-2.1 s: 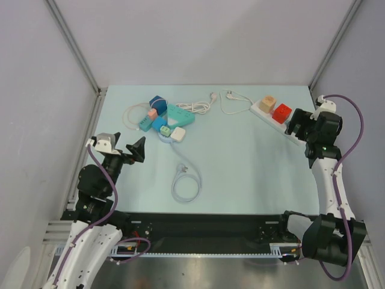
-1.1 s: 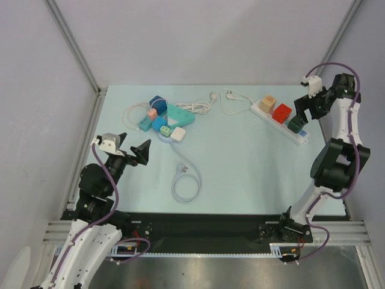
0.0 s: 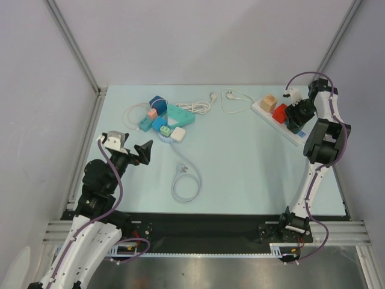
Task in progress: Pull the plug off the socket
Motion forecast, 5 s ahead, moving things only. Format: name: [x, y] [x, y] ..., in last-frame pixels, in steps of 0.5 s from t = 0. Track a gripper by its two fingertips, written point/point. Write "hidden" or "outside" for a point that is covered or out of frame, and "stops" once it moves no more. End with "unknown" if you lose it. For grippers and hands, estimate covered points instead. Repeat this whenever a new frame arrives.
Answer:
white power strip: [280, 123] [265, 130] [240, 137] [232, 140] [233, 139] [240, 134] [242, 136] [241, 138] [240, 138] [235, 136] [232, 141]
dark green cube plug: [295, 125] [277, 135] [248, 144] [242, 148] [242, 148] [246, 147] [248, 150] [248, 150] [248, 151] [246, 147] [272, 145]
red cube plug: [281, 113] [267, 120] [244, 127] [239, 131] [240, 131] [248, 129] [250, 131] [248, 132] [247, 133] [242, 130] [241, 137]
tan cube plug: [269, 103] [260, 108] [243, 114] [238, 117] [239, 117] [254, 113] [254, 114] [252, 115] [250, 116] [244, 114] [244, 121]
robot's left gripper: [129, 134]/[152, 140] [154, 134]/[171, 140] [192, 156]/[205, 156] [214, 159]/[228, 158] [228, 161]/[238, 161] [232, 159]/[237, 159] [234, 161]/[238, 160] [233, 164]/[237, 162] [233, 165]/[238, 164] [231, 162]/[235, 160] [224, 164]/[229, 162]
robot's right gripper: [290, 129]/[298, 123] [266, 139]/[276, 136] [240, 143]/[252, 144] [234, 146]/[245, 149] [235, 145]/[245, 149] [240, 144]/[250, 149] [242, 147]/[253, 151] [241, 148]/[252, 151] [241, 150]/[252, 153] [238, 146]/[250, 147] [264, 143]/[276, 144]

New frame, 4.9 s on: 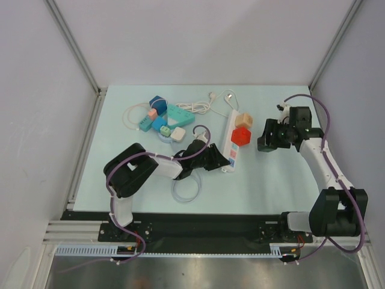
dark green cube plug: [266, 144] [298, 153] [313, 161] [317, 161] [317, 163] [318, 168] [318, 169] [318, 169] [321, 169] hidden [321, 169]
robot's left gripper: [224, 164]/[229, 162] [224, 164]/[228, 163] [223, 165]/[228, 164] [223, 165]/[227, 164] [223, 165]/[227, 164] [223, 165]/[227, 164] [223, 165]/[227, 164] [223, 165]/[227, 164] [223, 166]/[227, 164] [223, 166]/[228, 164] [227, 160]/[238, 159]
robot's right gripper: [260, 143]/[272, 144] [294, 155]/[307, 154] [305, 160]/[318, 159] [312, 160]/[326, 159] [312, 163]/[325, 162] [308, 161]/[327, 159] [296, 150]/[314, 145] [249, 138]/[263, 137] [234, 140]/[248, 147] [235, 139]/[244, 146] [236, 138]/[244, 144]

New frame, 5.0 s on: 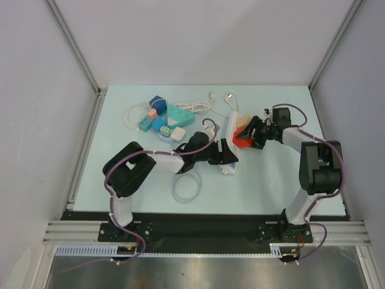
white power strip: [232, 143] [235, 141] [238, 140] [241, 139] [242, 138] [241, 140] [237, 139] [233, 137] [226, 138] stops
red cube plug: [242, 139] [244, 138] [248, 137] [251, 136] [254, 135] [253, 137] [253, 136] [265, 135] [286, 137] [306, 146] [309, 151]
tan cube plug: [245, 123] [248, 121] [252, 120] [256, 119] [256, 116] [254, 119] [249, 117] [243, 116] [235, 117] stops
robot's left gripper: [227, 160]/[238, 159] [230, 158]/[235, 158] [238, 156]/[243, 155] [237, 159]/[241, 158] [238, 158]/[242, 158] [237, 160]/[241, 159] [235, 157]/[239, 156] [230, 156]/[234, 154] [225, 157]/[229, 155] stops
robot's right gripper: [236, 138]/[244, 144] [238, 139]/[247, 144] [251, 137]/[259, 141] [246, 139]/[257, 142] [249, 138]/[259, 140] [248, 139]/[257, 143] [241, 136]/[253, 138] [259, 138]/[269, 140] [279, 140]/[293, 139] [304, 152]/[317, 148] [304, 157]/[317, 153]

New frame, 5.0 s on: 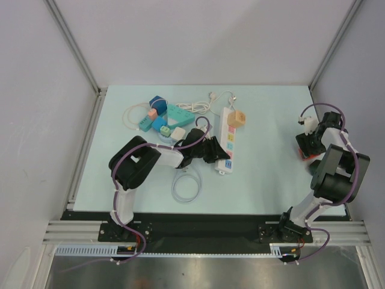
white power strip: [227, 141] [227, 141] [229, 143] [229, 143] [229, 143] [230, 142] [234, 141] [229, 134] [233, 135] [233, 137] [234, 132]
dark green cube plug: [318, 169] [320, 175] hidden [325, 180] [325, 180] [325, 180] [325, 180] hidden hidden hidden hidden
tan cube plug: [236, 119] [237, 120] [240, 121] [240, 122] [240, 122] [243, 122] [252, 123] [240, 112] [250, 113] [248, 116] [254, 112]
robot's left gripper: [226, 159]/[230, 157] [226, 159]/[230, 158] [227, 161]/[232, 160] [227, 162]/[231, 160] [228, 162]/[232, 160] [227, 160]/[232, 159] [228, 155]/[233, 155] [226, 155]/[231, 155] [229, 156]/[233, 156] [227, 157]/[232, 157] [230, 152]/[235, 153]
robot's right gripper: [304, 157]/[317, 153] [298, 138]/[317, 132] [247, 119]/[261, 117] [232, 117]/[246, 122] [231, 122]/[242, 127] [238, 121]/[248, 125] [248, 122]/[256, 128] [231, 114]/[243, 115] [244, 116]/[253, 118] [242, 119]/[253, 120] [246, 113]/[257, 114]

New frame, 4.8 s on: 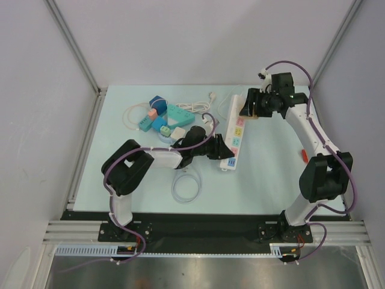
white power strip: [234, 132] [234, 132] [228, 129] [224, 127] [225, 127] [228, 125] [235, 122] [249, 121] [259, 126] stops
tan cube plug: [249, 110] [260, 113] [284, 119] [304, 126] [308, 135] [309, 139] stops
robot's left gripper: [229, 154]/[233, 154] [230, 152]/[234, 152] [220, 146]/[225, 145] [222, 146]/[227, 145] [223, 147]/[227, 146] [225, 144]/[229, 143] [235, 140]/[238, 139] [251, 137]/[255, 134] [260, 142]/[263, 139] [252, 140]/[265, 132] [217, 125]/[235, 128]
robot's right gripper: [242, 114]/[254, 115] [251, 115]/[260, 117] [268, 121]/[279, 122] [297, 133]/[309, 129] [301, 141]/[313, 138] [299, 142]/[315, 138] [294, 125]/[313, 121] [276, 131]/[291, 129] [280, 131]/[293, 130] [282, 131]/[295, 131] [275, 133]/[288, 131]

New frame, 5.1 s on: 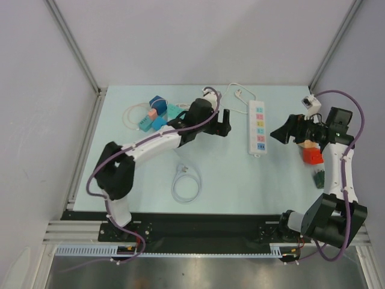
teal triangular socket: [179, 117] [179, 117] [179, 117] [179, 117] [179, 117] [179, 117] [198, 127] [213, 135] [219, 141] [222, 144] [224, 147]
round light blue socket with blue, green and white plugs: [168, 132] [168, 132] [168, 132] [168, 132] [168, 132] [171, 133] [187, 143] [198, 151] [201, 153] stops
coiled light blue cable: [186, 181] [186, 181] [186, 181] [186, 181] [186, 181] [188, 181] [190, 190] [189, 196] [186, 197] [183, 197] [178, 197]
robot's left gripper: [211, 123]/[229, 128] [162, 118]/[182, 118] [150, 135]/[164, 126] [150, 127]/[162, 122] [154, 125]/[164, 122] [161, 124]/[163, 123] [178, 137]/[179, 136] [194, 139]/[196, 139] [197, 141]/[199, 142] [201, 141]/[202, 143] [202, 142]/[203, 144]
robot's right gripper: [271, 134]/[284, 131] [250, 136]/[262, 130] [249, 143]/[260, 137] [249, 142]/[260, 137] [249, 142]/[260, 137] [249, 142]/[260, 137] [245, 144]/[254, 139] [241, 146]/[248, 144] [240, 144]/[244, 132] [228, 146]/[228, 133] [224, 151]/[223, 144]

